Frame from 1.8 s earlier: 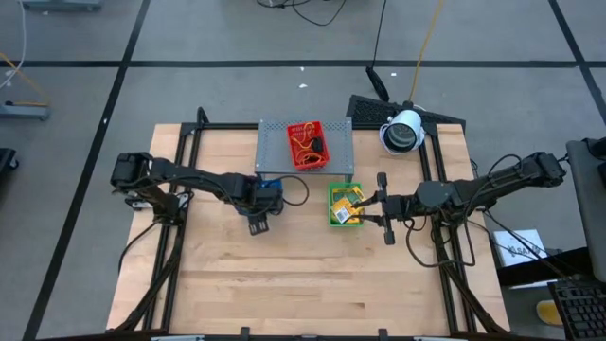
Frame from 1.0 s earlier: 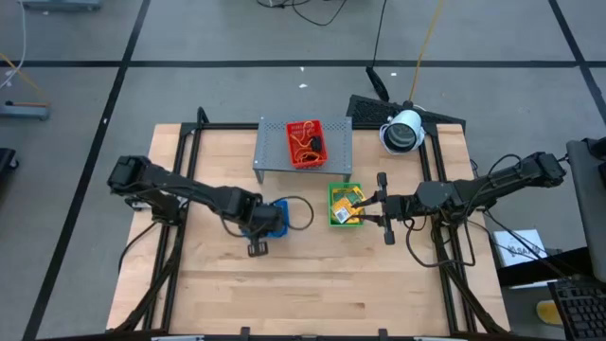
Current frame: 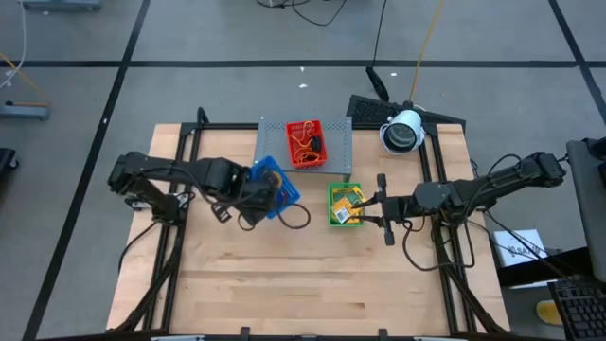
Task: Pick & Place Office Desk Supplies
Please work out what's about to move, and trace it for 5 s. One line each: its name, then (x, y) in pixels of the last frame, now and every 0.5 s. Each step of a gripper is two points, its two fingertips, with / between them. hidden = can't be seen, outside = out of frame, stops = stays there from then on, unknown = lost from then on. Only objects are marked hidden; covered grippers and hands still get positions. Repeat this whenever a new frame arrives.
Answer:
blue plastic basket: (271, 188) (269, 179) (259, 185) (264, 167) (262, 148) (258, 138) (264, 138) (273, 138) stops
robot's left gripper: (252, 196)/(252, 196) (251, 191)/(251, 191) (260, 195)/(261, 196) (268, 176)/(268, 176) (271, 148)/(271, 148) (271, 139)/(271, 139) (280, 142)/(281, 142) (288, 139)/(289, 139) (286, 137)/(287, 137) (287, 135)/(290, 135) (292, 131)/(299, 130)

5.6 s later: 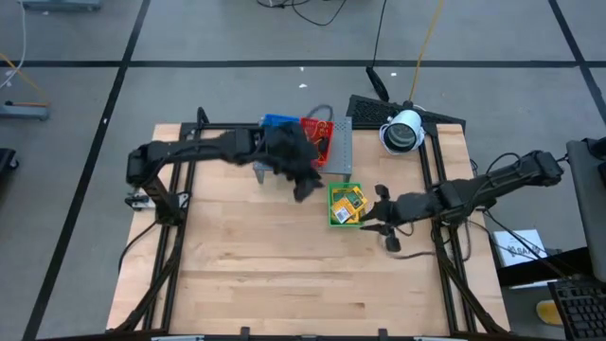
robot's left gripper: (320, 175)/(323, 183) (318, 197)/(319, 206) (310, 200)/(311, 209) (311, 202)/(311, 211) (311, 202)/(311, 211) (311, 202)/(311, 211) (310, 203)/(311, 213) (308, 208)/(309, 218) stops
robot's right gripper: (360, 227)/(359, 221) (349, 233)/(348, 227) (353, 223)/(353, 218) (353, 233)/(352, 228) (351, 238)/(351, 232) (350, 244)/(350, 238) (351, 230)/(351, 224) (354, 223)/(354, 217) (353, 224)/(353, 218) (351, 225)/(351, 219) (356, 223)/(356, 217)

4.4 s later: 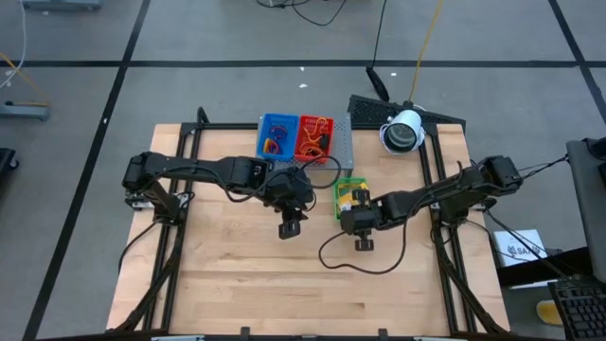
green plastic basket: (351, 200) (352, 199) (351, 200) (350, 206) (352, 204) (352, 180) (353, 156) (347, 146) (346, 145) stops
robot's right gripper: (351, 225)/(351, 219) (357, 223)/(357, 217) (350, 226)/(350, 221) (352, 226)/(352, 226) (353, 235)/(353, 235) (354, 192)/(354, 192) (356, 163)/(356, 163) (346, 168)/(346, 168) (343, 168)/(343, 168) stops

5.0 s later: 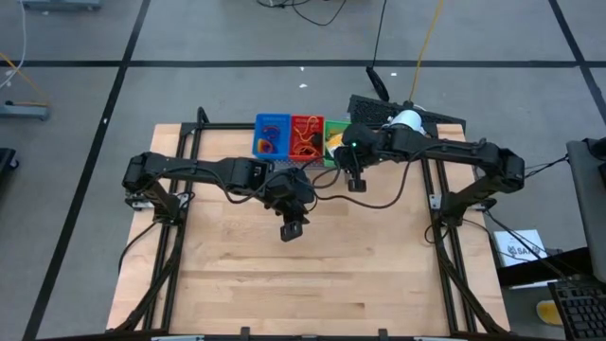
robot's left gripper: (307, 213)/(308, 222) (307, 215)/(308, 224) (307, 215)/(308, 224) (307, 215)/(308, 224) (305, 215)/(306, 225) (307, 216)/(308, 225) (320, 197)/(319, 207) (263, 195)/(257, 208) (261, 227)/(256, 239) (244, 229)/(239, 239) (239, 230)/(233, 239)
robot's right gripper: (338, 167)/(338, 167) (339, 167)/(339, 167) (344, 161)/(344, 161) (340, 162)/(340, 162) (337, 163)/(337, 159) (342, 162)/(342, 152) (358, 175)/(359, 165) (401, 204)/(398, 193) (386, 224)/(384, 215) (378, 217)/(377, 208) (376, 219)/(375, 210)

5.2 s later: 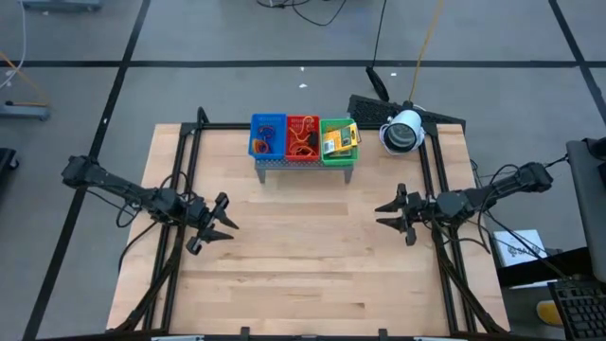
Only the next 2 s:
robot's left gripper: (239, 230)/(234, 240) (242, 229)/(237, 237) (246, 221)/(243, 230) (249, 210)/(247, 218) (248, 214)/(246, 222)
robot's right gripper: (377, 220)/(375, 212) (377, 221)/(375, 212) (374, 211)/(375, 203) (373, 202)/(374, 195) (373, 201)/(374, 193)

